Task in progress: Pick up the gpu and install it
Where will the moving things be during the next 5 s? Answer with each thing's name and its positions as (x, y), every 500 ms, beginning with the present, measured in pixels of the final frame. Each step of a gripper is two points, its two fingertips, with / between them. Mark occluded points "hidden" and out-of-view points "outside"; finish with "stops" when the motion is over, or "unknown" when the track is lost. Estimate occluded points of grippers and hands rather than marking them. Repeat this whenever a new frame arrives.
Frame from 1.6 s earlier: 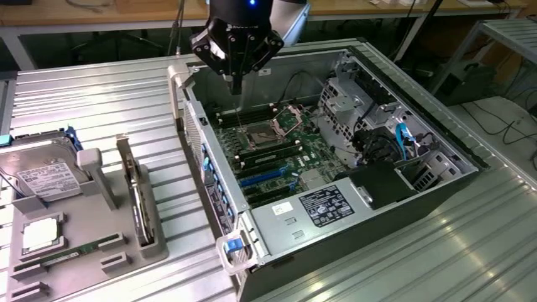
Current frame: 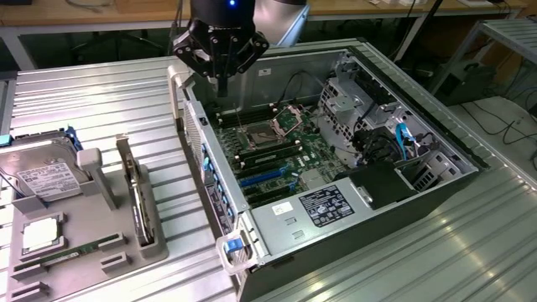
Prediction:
gripper: (222, 93)/(222, 93) (219, 93)/(219, 94) (216, 94)/(216, 94) (212, 95)/(212, 95) (208, 95)/(208, 95) (202, 97)/(202, 97) (200, 98)/(200, 98) (197, 99)/(197, 99) (194, 101)/(194, 101) (193, 102)/(192, 102) (189, 104)/(189, 104)

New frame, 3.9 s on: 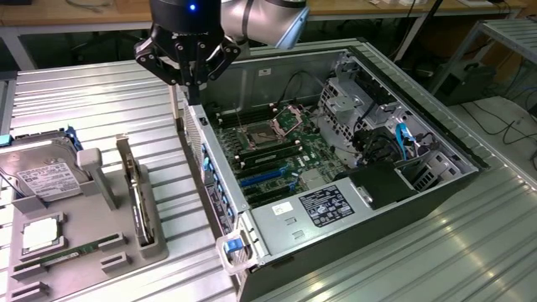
gripper: (195, 101)/(194, 101) (193, 102)/(193, 102) (190, 103)/(189, 103) (186, 105)/(186, 105) (183, 106)/(183, 106) (179, 108)/(179, 108) (175, 110)/(174, 111) (168, 113)/(168, 113) (157, 118)/(156, 118) (150, 122)/(149, 122) (142, 126)/(141, 126)

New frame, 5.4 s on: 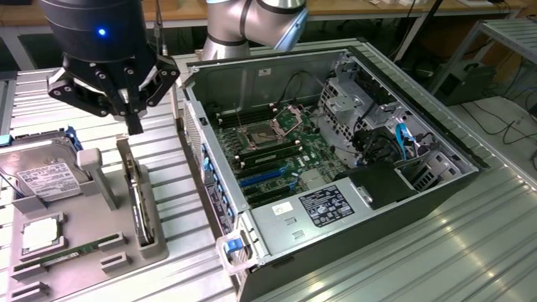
gripper: (137, 129)/(136, 130) (127, 134)/(126, 134) (118, 139)/(118, 139) (109, 143)/(108, 143) (107, 143)/(107, 143) (107, 143)/(107, 143) (111, 142)/(103, 144) (119, 140)/(95, 146) (128, 136)/(83, 147) (130, 137)/(81, 150) (133, 146)/(83, 160)

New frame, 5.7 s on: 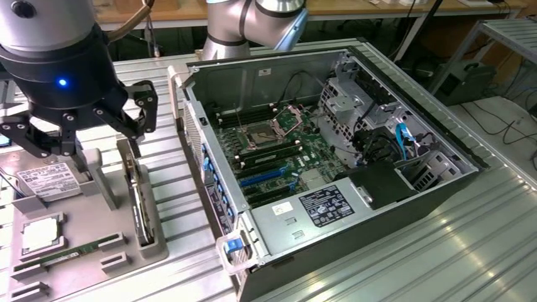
gripper: (135, 153)/(87, 166) (137, 159)/(90, 171) (146, 164)/(101, 176) (148, 167)/(104, 179) (150, 173)/(107, 185) (151, 176)/(109, 189) (152, 180)/(111, 192) (152, 180)/(112, 192) (154, 184)/(114, 196) (155, 189)/(116, 200) (156, 193)/(118, 204)

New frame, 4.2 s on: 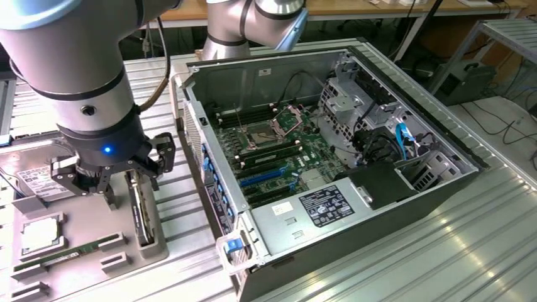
gripper: (154, 186)/(115, 198) (155, 190)/(117, 202) (157, 194)/(119, 205) (157, 196)/(120, 208) (158, 198)/(122, 210) (158, 200)/(123, 211) (159, 202)/(124, 213) (159, 202)/(124, 213) (158, 202)/(125, 213) (157, 203)/(127, 213) (154, 204)/(130, 212)

